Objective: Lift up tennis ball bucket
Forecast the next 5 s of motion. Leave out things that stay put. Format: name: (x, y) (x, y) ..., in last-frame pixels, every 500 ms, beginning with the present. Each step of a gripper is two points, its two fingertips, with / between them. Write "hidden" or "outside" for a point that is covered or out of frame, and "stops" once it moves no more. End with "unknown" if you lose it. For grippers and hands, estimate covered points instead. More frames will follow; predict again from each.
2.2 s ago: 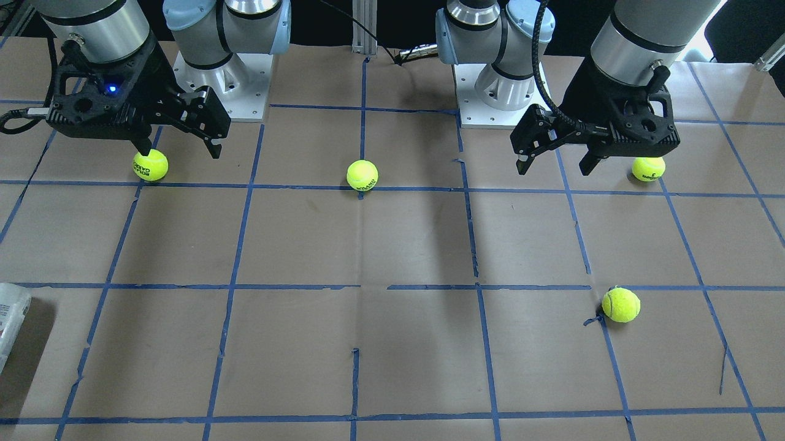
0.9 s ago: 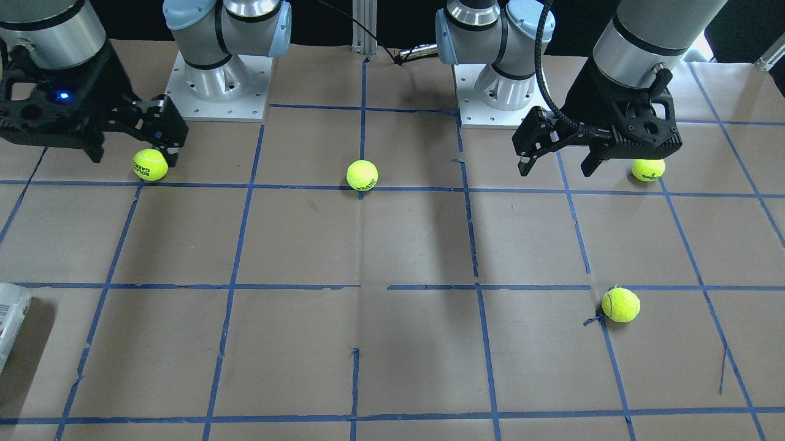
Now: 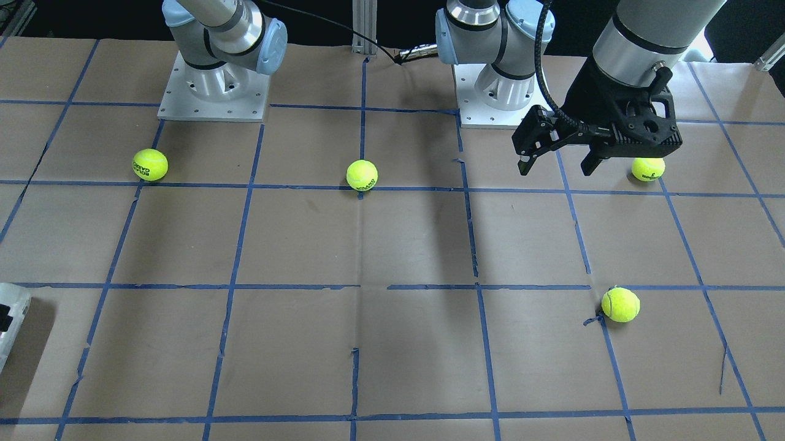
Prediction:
clear tennis ball can with white and blue label: (6, 323) (6, 323) (6, 323) hidden hidden hidden hidden (54, 366) (212, 343) (314, 329) (345, 328)
robot's right gripper: (4, 323)/outside outside outside outside (1, 340)/outside outside outside (64, 340)/(21, 372) (230, 326)/(211, 365) (314, 308)/(310, 349) (362, 304)/(364, 340)

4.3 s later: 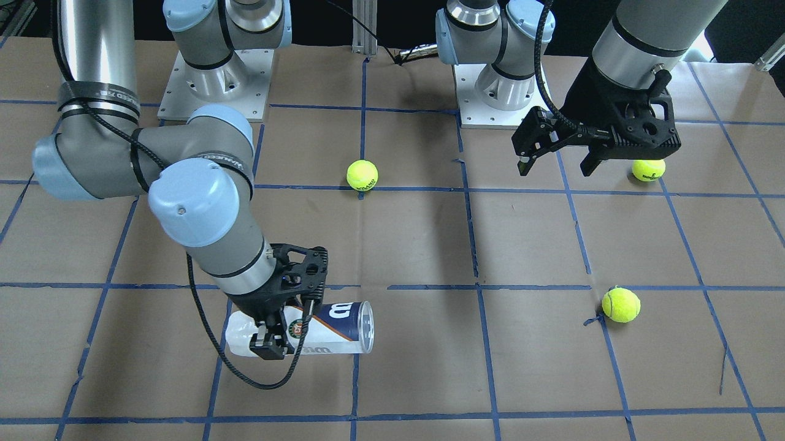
clear tennis ball can with white and blue label: (300, 330) (331, 328) (362, 327) (391, 326) stops
robot's left gripper: (581, 172)/(523, 172) (580, 172)/(523, 172) (580, 172)/(523, 172) (580, 172)/(523, 172) (580, 172)/(523, 172) (580, 172)/(522, 172) (571, 179)/(514, 178) (535, 203)/(484, 199) (492, 269)/(450, 264) (470, 309)/(432, 306) (451, 307)/(417, 304)
robot's right gripper: (293, 311)/(285, 351) (341, 311)/(341, 349) (373, 299)/(375, 334) (376, 294)/(372, 338) (250, 311)/(212, 363) (48, 261)/outside (22, 178)/outside (34, 101)/outside (46, 115)/outside (52, 113)/outside (78, 120)/(8, 118)

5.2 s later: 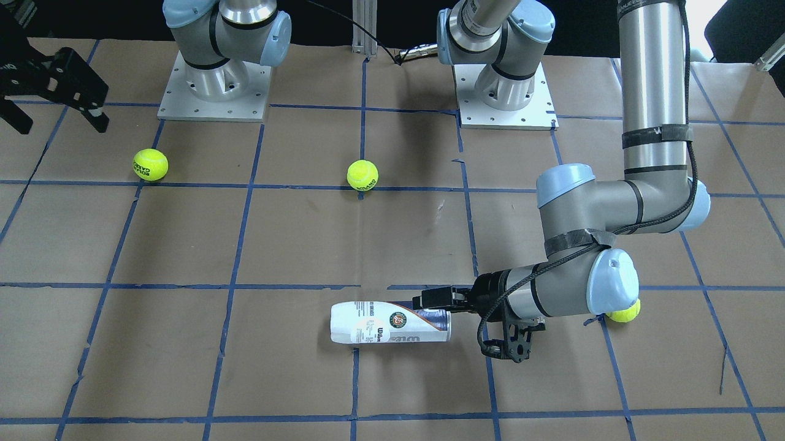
clear tennis ball can with white and blue label: (391, 322) (389, 322) (386, 322) (385, 322) (397, 323) (409, 324) (422, 329) (437, 338) stops
robot's left gripper: (448, 306)/(414, 303) (443, 307)/(411, 304) (428, 310)/(408, 308) (412, 303)/(410, 303) (404, 285)/(401, 285) (408, 284)/(405, 284) (415, 291)/(411, 290) (424, 308)/(421, 307) (422, 318)/(418, 316) (423, 313)/(407, 306) (462, 267)/(407, 248)
robot's right gripper: (107, 128)/(36, 130) (207, 145)/(141, 155) (189, 150)/(125, 156) (186, 146)/(121, 145) (198, 158)/(134, 154) (197, 165)/(133, 162) stops

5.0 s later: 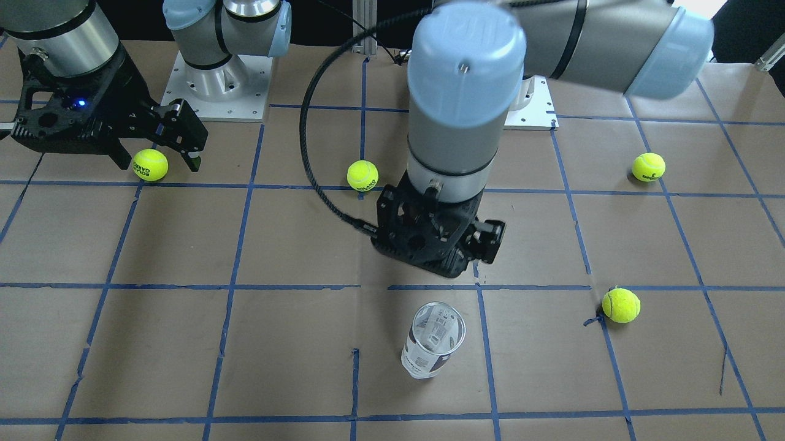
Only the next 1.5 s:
robot's left gripper: (465, 264)/(409, 245) (546, 183)/(490, 180) (555, 180)/(498, 178) (557, 162)/(500, 160)

